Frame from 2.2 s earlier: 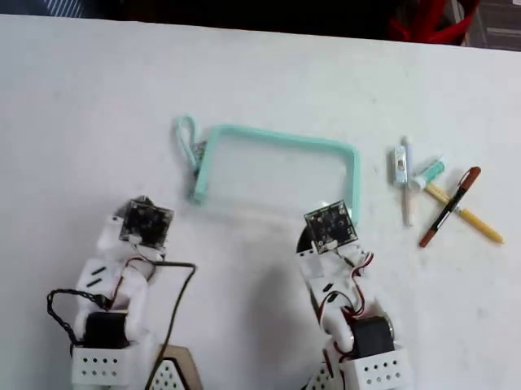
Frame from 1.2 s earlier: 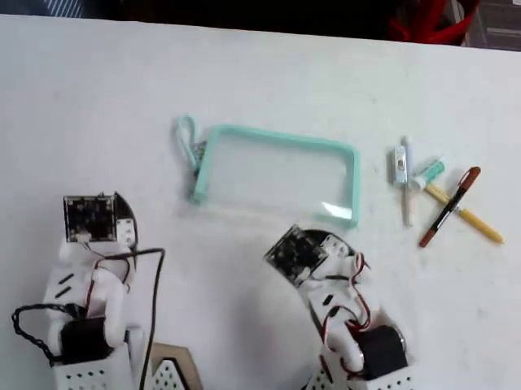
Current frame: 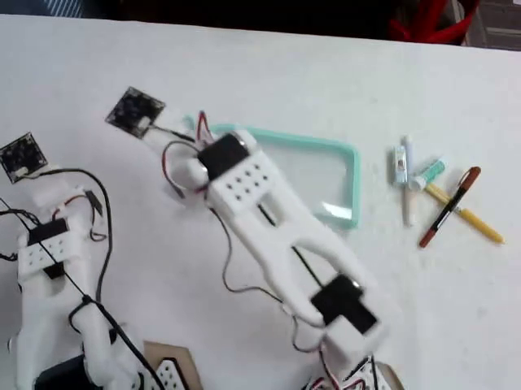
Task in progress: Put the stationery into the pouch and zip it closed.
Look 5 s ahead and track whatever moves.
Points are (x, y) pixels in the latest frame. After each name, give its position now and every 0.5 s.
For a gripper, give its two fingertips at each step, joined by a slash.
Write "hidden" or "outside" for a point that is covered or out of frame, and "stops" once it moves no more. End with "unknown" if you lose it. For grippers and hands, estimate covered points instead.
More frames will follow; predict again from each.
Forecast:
clear zip pouch with teal trim: (277, 176) (277, 176) (281, 176) (283, 177) (283, 173) (285, 162) (294, 163) (298, 168) (295, 157) (291, 146) (275, 159)
left gripper: (56, 198)/(85, 188) (55, 198)/(84, 188) (55, 197)/(84, 188) (55, 197)/(84, 188) (62, 195)/(92, 186) (74, 189)/(110, 181) (96, 177)/(140, 172) (134, 165)/(185, 171) (161, 161)/(215, 175) (187, 156)/(245, 179) (179, 151)/(233, 175)
right gripper: (179, 167)/(199, 146) (181, 163)/(201, 144) (190, 157)/(204, 146) (194, 155)/(201, 149) (189, 138)/(195, 134) (183, 93)/(190, 89) (196, 52)/(204, 48) (213, 33)/(223, 29) (220, 20)/(230, 17) (227, 7)/(237, 4) (212, 34)/(222, 28)

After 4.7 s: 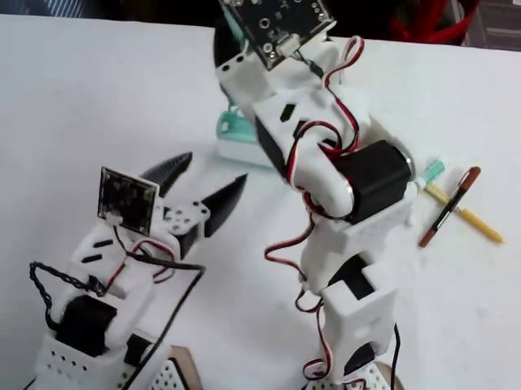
clear zip pouch with teal trim: (291, 148) (265, 167) (236, 210) (231, 235) (228, 242) (281, 203) (175, 208) (195, 222) (216, 236) (220, 240) (223, 240)
left gripper: (192, 152)/(247, 174) (171, 150)/(224, 176) (160, 164)/(210, 199) (171, 197)/(213, 249) (163, 196)/(209, 247) (116, 231)/(173, 268) (107, 230)/(162, 260) (129, 230)/(179, 267) (150, 230)/(196, 274) (168, 230)/(213, 277) (184, 228)/(229, 275)
right gripper: (219, 17)/(229, 12) (207, 45)/(218, 39) (193, 122)/(203, 113) (204, 186)/(212, 178) (219, 218)/(226, 209) (239, 65)/(248, 60) (154, 148)/(162, 140) (159, 156)/(167, 148) (164, 164)/(172, 156) (159, 168)/(166, 160) (154, 169)/(161, 162)

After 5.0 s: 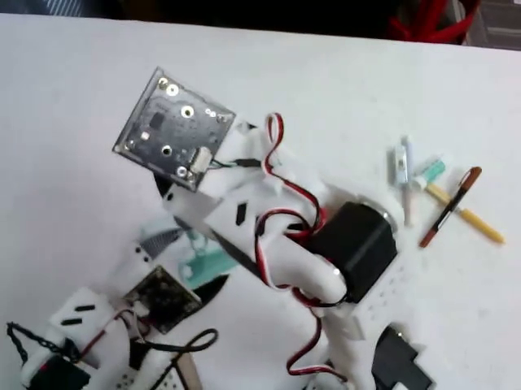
clear zip pouch with teal trim: (223, 240) (236, 215) (230, 193) (236, 194) (202, 169) (202, 169) (202, 169) (202, 169) (199, 168) (204, 167) (209, 166)
left gripper: (184, 228)/(229, 275) (193, 211)/(229, 257) (202, 207)/(224, 220) (199, 213)/(220, 227) (167, 197)/(193, 197) (167, 197)/(193, 197) (167, 197)/(193, 198) (167, 197)/(193, 197) (165, 196)/(190, 198) (170, 188)/(197, 193) (175, 180)/(203, 187)
right gripper: (154, 169)/(161, 162) (173, 119)/(182, 112) (165, 113)/(173, 106) (201, 96)/(211, 89) (205, 141)/(262, 97) (233, 164)/(288, 91) (198, 219)/(249, 175) (186, 211)/(227, 159) (191, 193)/(200, 184) (198, 186)/(206, 177) (204, 178)/(212, 171)

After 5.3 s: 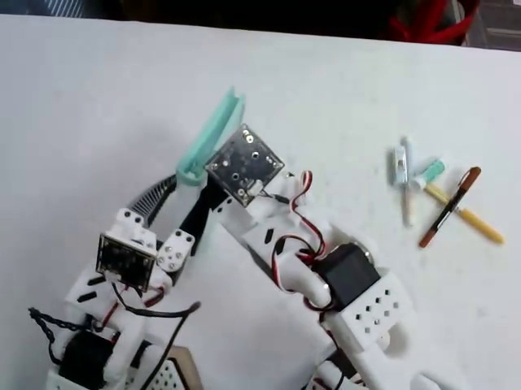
left gripper: (177, 175)/(207, 184) (178, 180)/(202, 185) (176, 186)/(198, 190) (177, 187)/(199, 190) (177, 188)/(198, 191) (177, 188)/(198, 192) (175, 186)/(195, 189) (173, 184)/(193, 186) stops
right gripper: (208, 174)/(216, 167) (211, 178)/(221, 168) (215, 161)/(228, 148) (228, 135)/(239, 124) (250, 115)/(259, 108) (269, 102)/(277, 98) (296, 132)/(310, 129) (324, 161)/(342, 159) (346, 185)/(368, 183) (343, 185)/(365, 183) (341, 186)/(363, 185)

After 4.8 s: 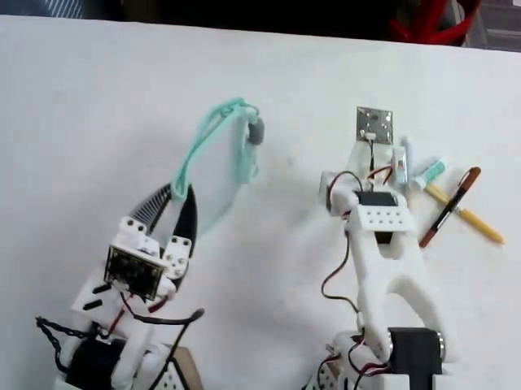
green and white glue stick: (428, 175) (428, 175) (428, 175) (428, 175) hidden hidden hidden (427, 172) (428, 168) (429, 164) (432, 130)
right gripper: (341, 186)/(363, 184) (341, 187)/(363, 185) (347, 186)/(369, 185) (372, 178)/(395, 181) (414, 165)/(437, 175) (421, 154)/(443, 169) (425, 156)/(445, 171) (428, 158)/(446, 172) (430, 155)/(444, 168) (431, 152)/(443, 163) (435, 111)/(448, 123)

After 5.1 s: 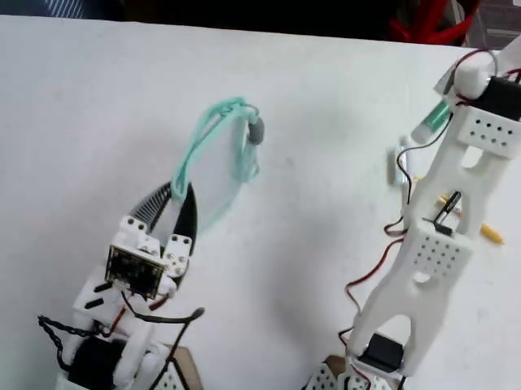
green and white glue stick: (432, 121) (393, 136) (351, 114) (256, 90) (190, 86) (187, 95) (188, 114) (188, 132) (188, 147) hidden hidden
left gripper: (172, 181)/(190, 183) (164, 180)/(182, 180) (166, 184)/(195, 188) (166, 185)/(198, 190) (168, 183)/(200, 188) (168, 183)/(200, 188) (166, 182)/(198, 188) (163, 180)/(195, 188) (161, 179)/(194, 188) (160, 179)/(193, 185) (159, 178)/(193, 182)
right gripper: (436, 101)/(449, 113) (391, 103)/(410, 112) (332, 92)/(357, 90) (231, 71)/(257, 60) (165, 67)/(187, 54) (163, 79)/(184, 67) (166, 102)/(187, 89) (170, 125)/(189, 111) (184, 146)/(204, 133) (243, 158)/(268, 150) (302, 169)/(332, 167)

